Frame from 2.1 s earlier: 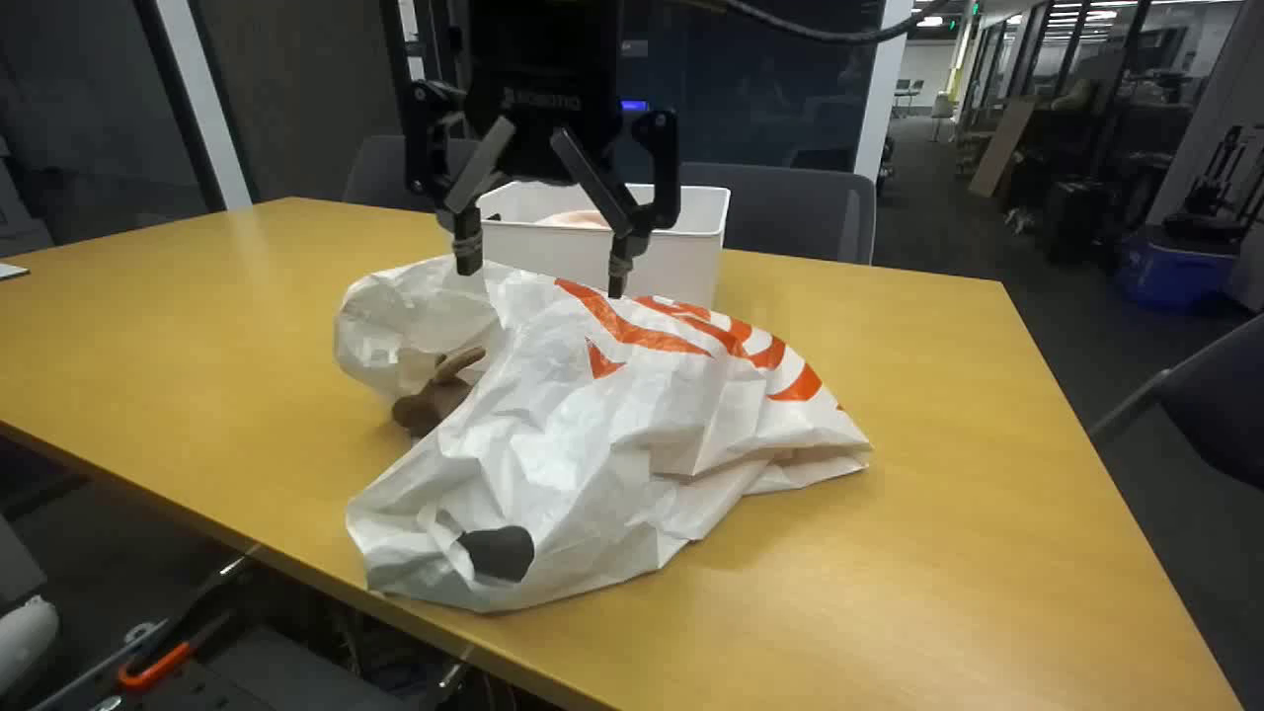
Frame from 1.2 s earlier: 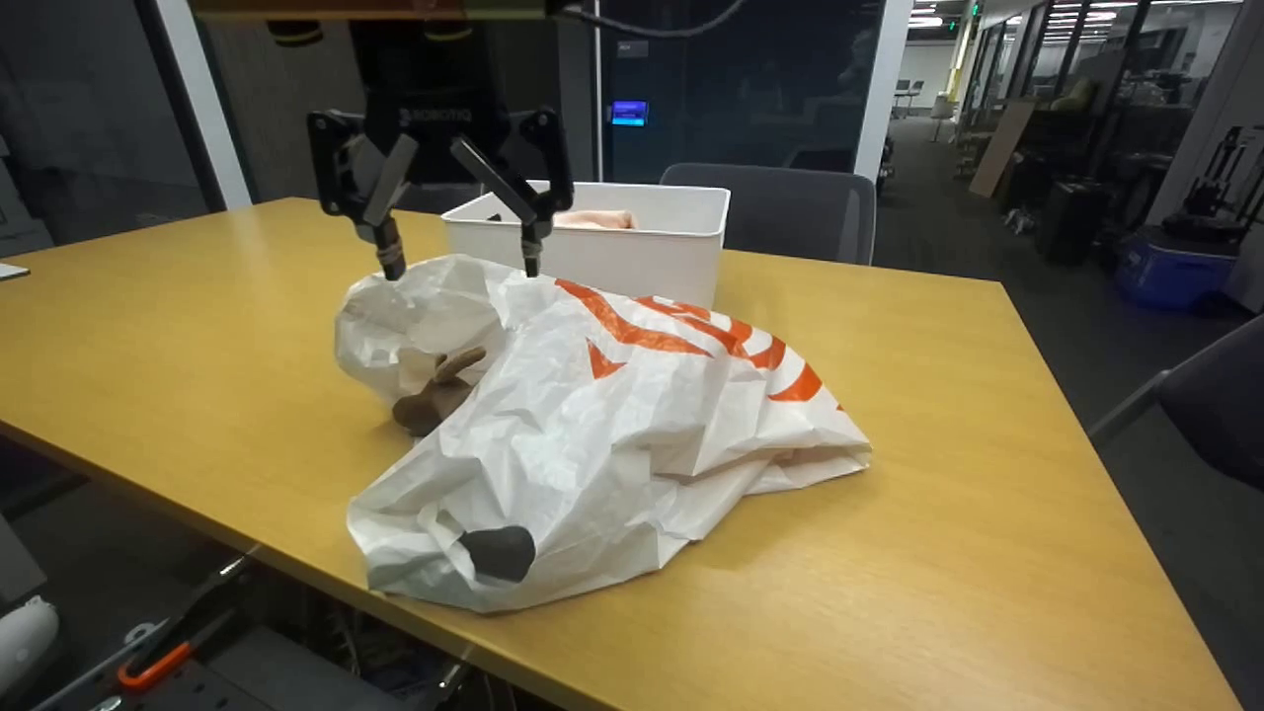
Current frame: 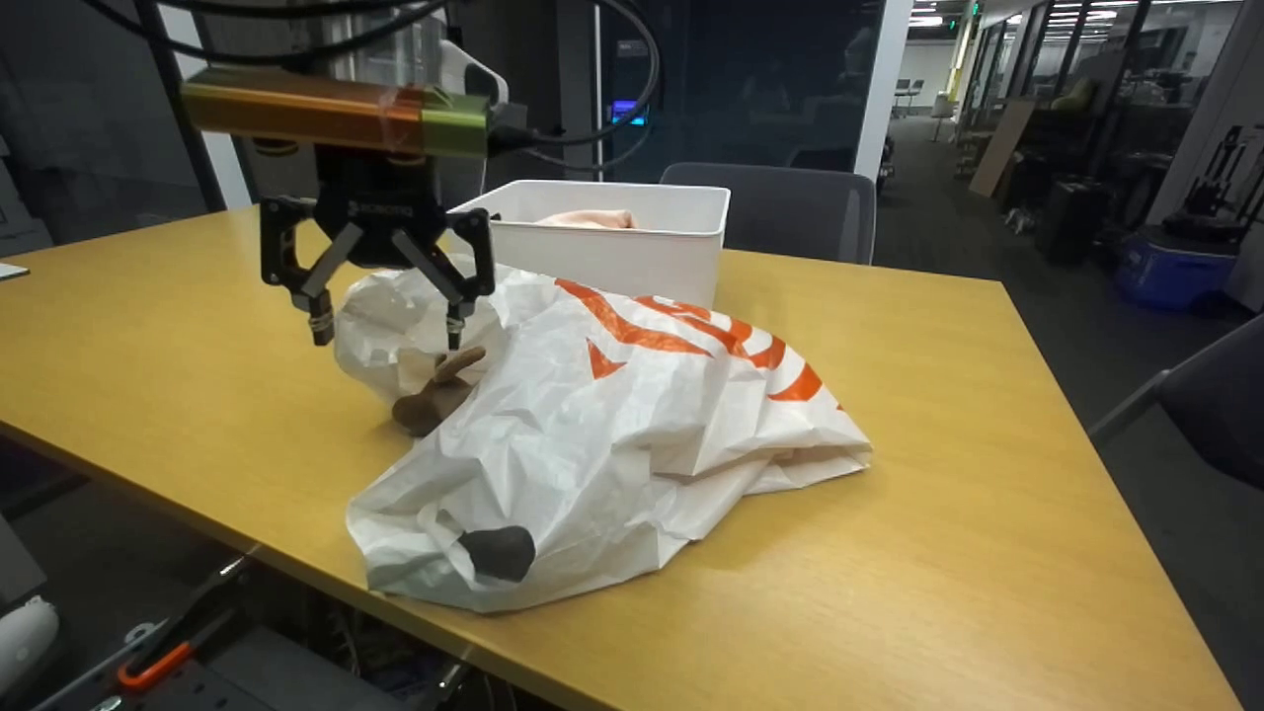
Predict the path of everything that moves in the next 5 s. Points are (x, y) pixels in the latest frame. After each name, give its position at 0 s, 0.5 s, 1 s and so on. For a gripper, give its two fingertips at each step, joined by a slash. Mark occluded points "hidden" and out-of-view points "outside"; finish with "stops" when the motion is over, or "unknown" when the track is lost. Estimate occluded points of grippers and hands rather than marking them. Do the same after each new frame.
white plastic bag with orange print: (589, 429) (596, 433) (603, 437) stops
brown plush animal: (470, 401) (474, 411) (479, 420) (483, 428) (487, 432) (449, 363) (395, 267) (386, 191) (474, 163) (541, 158) (557, 168)
gripper: (453, 343)/(332, 341) (532, 417)/(430, 420) (566, 464)/(479, 470) (548, 477)/(514, 479) (531, 469)/(531, 469) (457, 428)/(457, 428) (419, 299)/(419, 299) (394, 202)/(394, 202) (499, 169)/(499, 169) (565, 155)/(565, 155) (586, 153)/(560, 170)

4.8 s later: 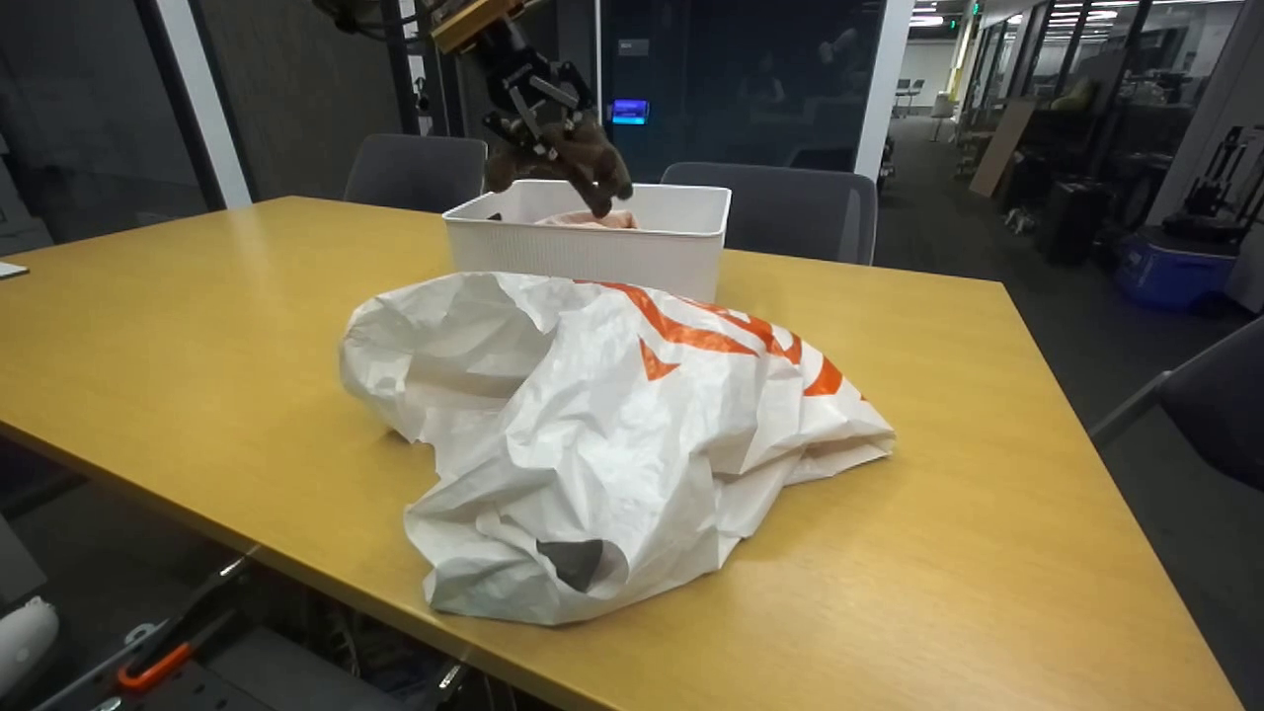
brown plush animal: (557, 162) (556, 176) (556, 190) (555, 203) (555, 203) hidden hidden hidden hidden (555, 203) (555, 203)
red plush radish with green leaves: hidden hidden hidden hidden hidden hidden hidden hidden hidden (502, 423) (486, 306)
gripper: (578, 154)/(565, 163) (591, 160)/(542, 187) (523, 232)/(438, 238) (446, 312)/(341, 295) (502, 433)/(408, 407) (613, 434)/(529, 414) (639, 423)/(564, 414) (643, 416)/(607, 420) (611, 429)/(606, 429) (505, 414)/(499, 413) (445, 291)/(438, 291)

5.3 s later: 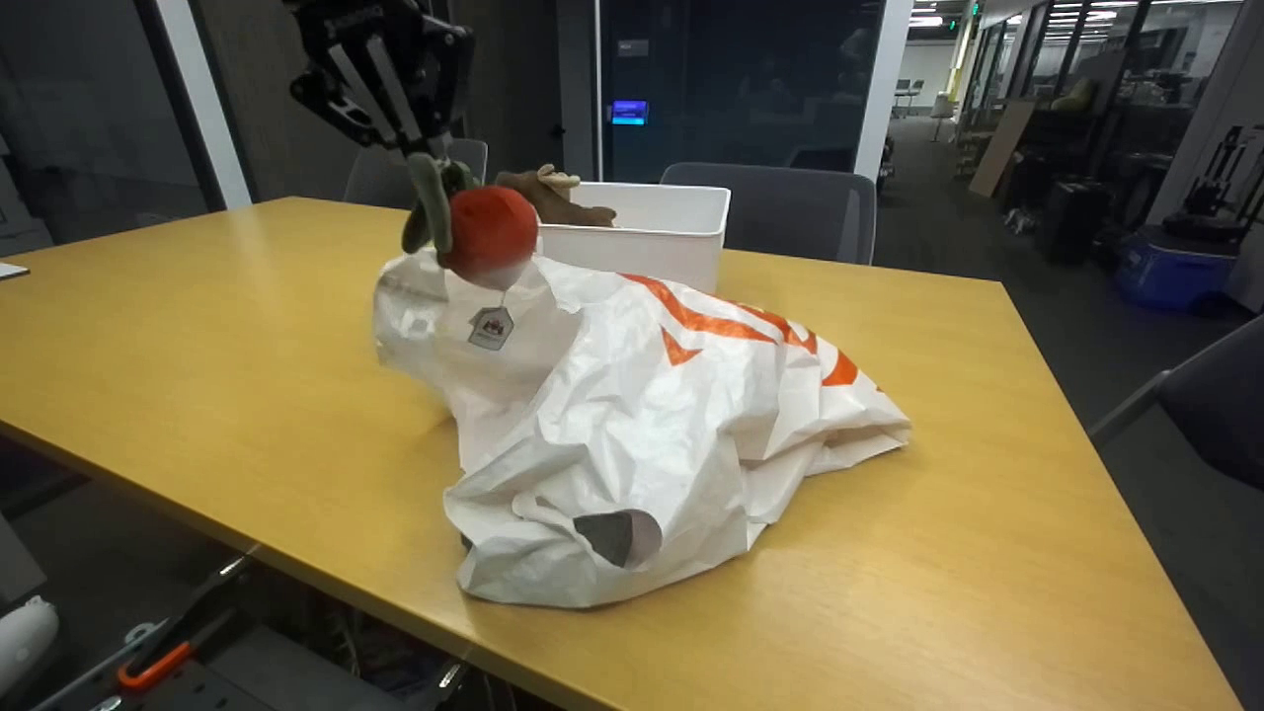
red plush radish with green leaves: (474, 223) (495, 144) (557, 119) (587, 133) (587, 177) (587, 220) hidden hidden hidden hidden hidden
gripper: (448, 190)/(441, 192) (501, 102)/(495, 107) (581, 77)/(578, 83) (602, 107)/(594, 119) (614, 117)/(578, 161) (519, 185)/(443, 221) (483, 308)/(374, 318) (518, 413)/(420, 392) (592, 408)/(515, 390) (637, 402)/(565, 398) (655, 392)/(585, 400)

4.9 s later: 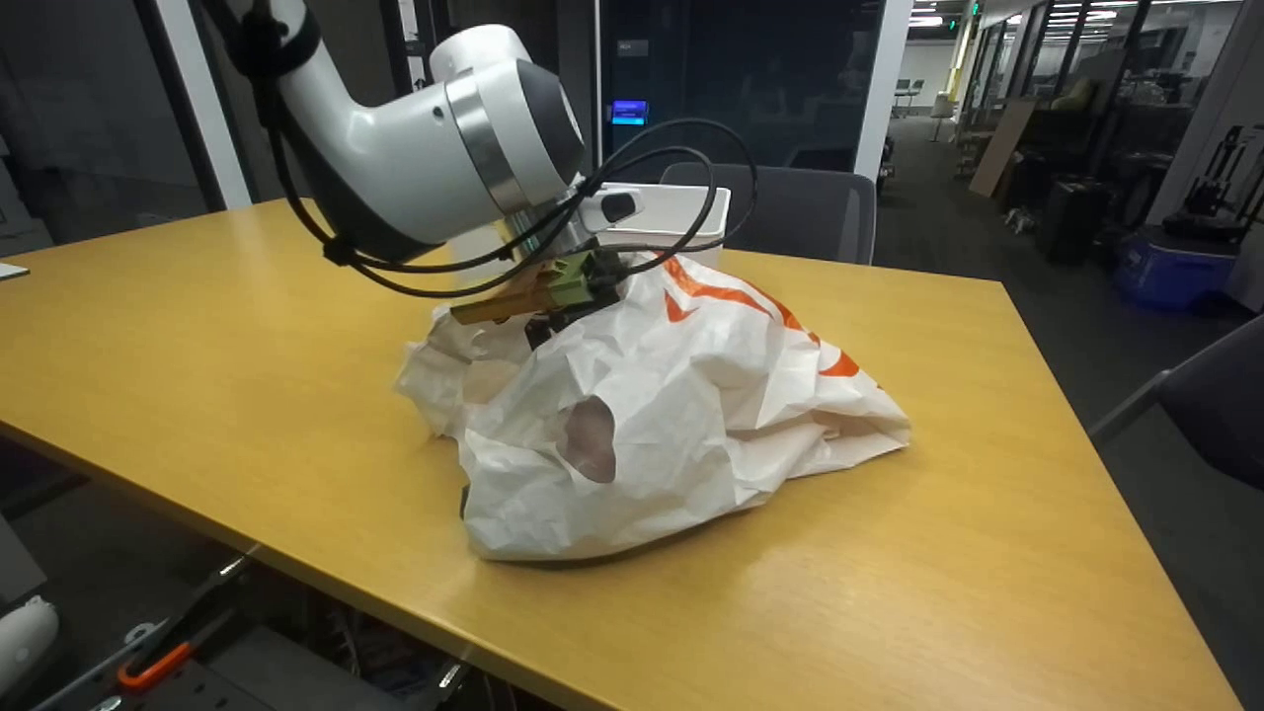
white plastic bag with orange print: (644, 409) (656, 403) (668, 397) (664, 399) (621, 401) (567, 412) (511, 428) (475, 443) (478, 453) (476, 454) (470, 442)
gripper: (655, 390)/(585, 398) (668, 398)/(601, 407) (680, 384)/(635, 393) (673, 387)/(628, 393) (630, 389)/(582, 392) (586, 374)/(533, 377) (483, 405)/(411, 393) (484, 414)/(393, 393) (509, 447)/(428, 423) (500, 453)/(451, 439) (491, 421)/(435, 409)

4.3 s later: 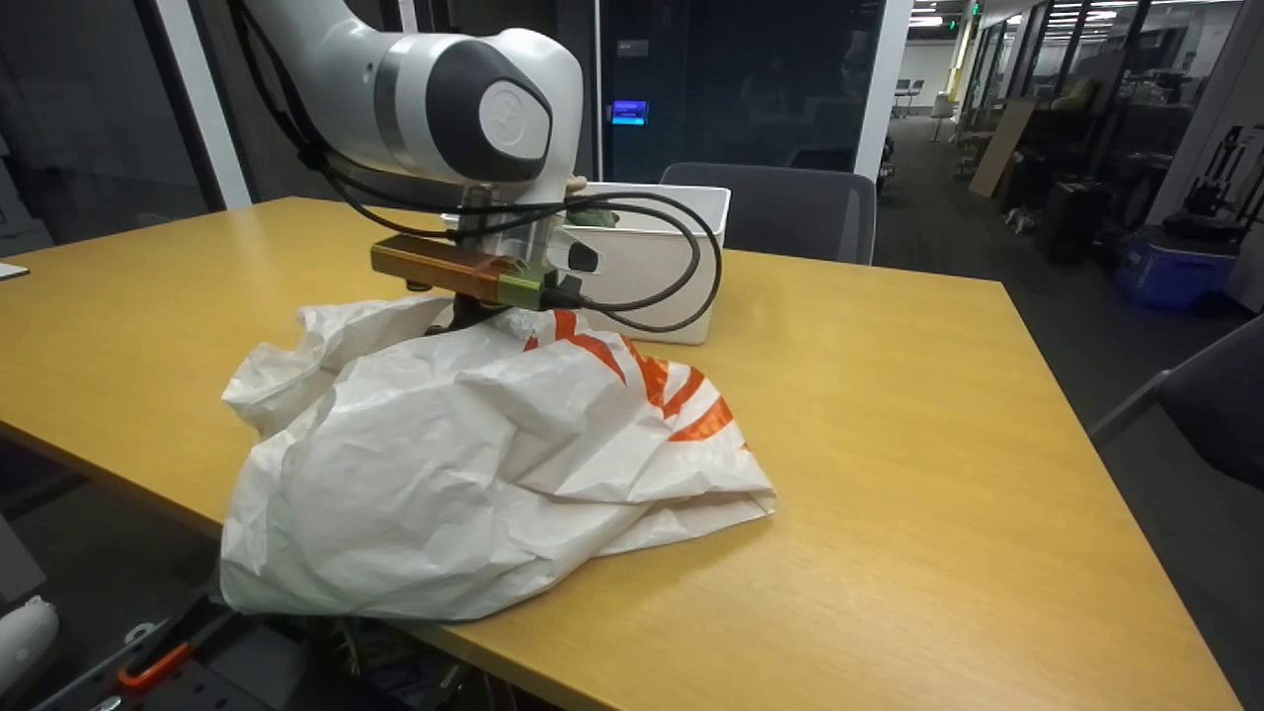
white plastic bag with orange print: (478, 458) (472, 446) (466, 434) (472, 412) (449, 356) (409, 331) (412, 379) (385, 431) (378, 440) stops
yellow Play-Doh tub with orange lid: hidden hidden hidden hidden hidden (238, 199) (197, 238) (179, 196) (297, 157) (418, 184) (496, 184)
gripper: (500, 457)/(448, 442) (513, 429)/(461, 419) (424, 400)/(354, 381) (400, 350)/(323, 331) (384, 237)/(304, 224) (267, 211)/(167, 178) (217, 296)/(123, 246) (210, 233)/(116, 176) (327, 167)/(255, 142) (438, 195)/(392, 199) (542, 180)/(505, 194)

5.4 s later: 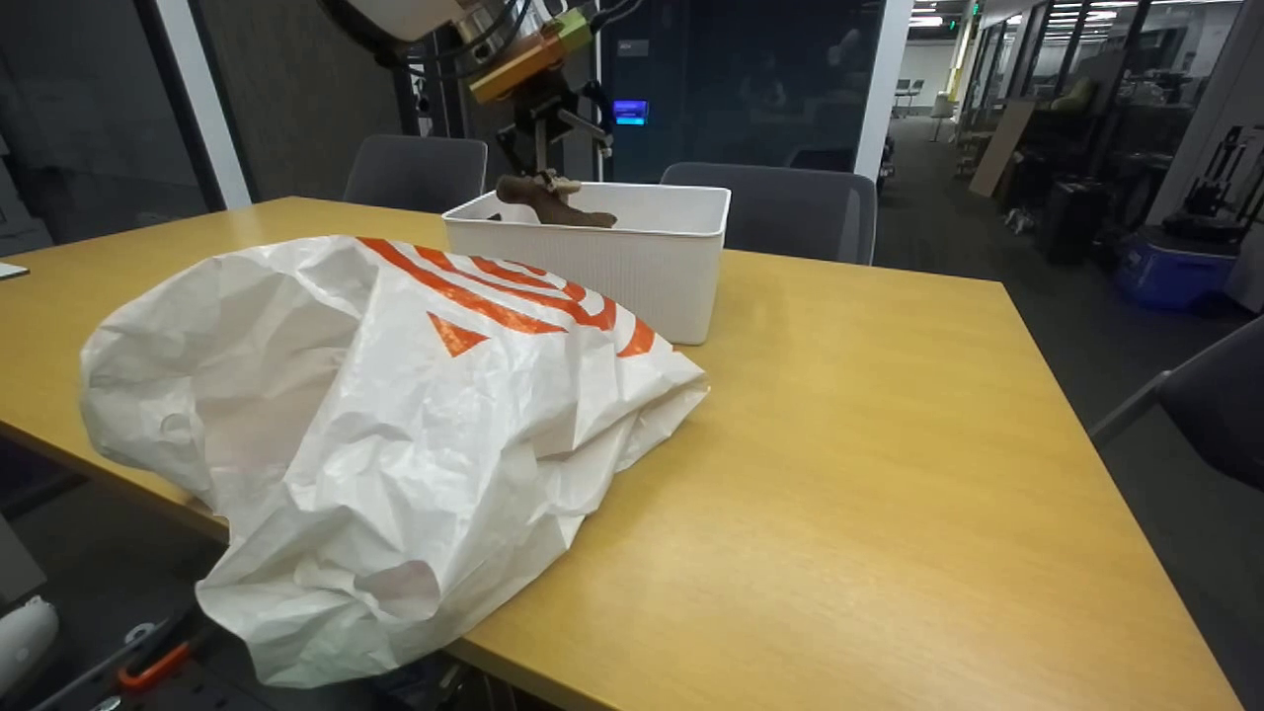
white plastic bag with orange print: (377, 440) (377, 440) (377, 440) (377, 440) (377, 440) (396, 440) (415, 439) (442, 436) (498, 422) stops
gripper: (610, 165)/(561, 194) (607, 158)/(547, 195) (553, 176)/(475, 214) (489, 171)/(383, 202) (484, 220)/(361, 250) (458, 261)/(349, 288) (459, 311)/(399, 326) (519, 325)/(511, 327) (589, 310)/(579, 314) (600, 321)/(564, 334) (573, 282)/(488, 300)

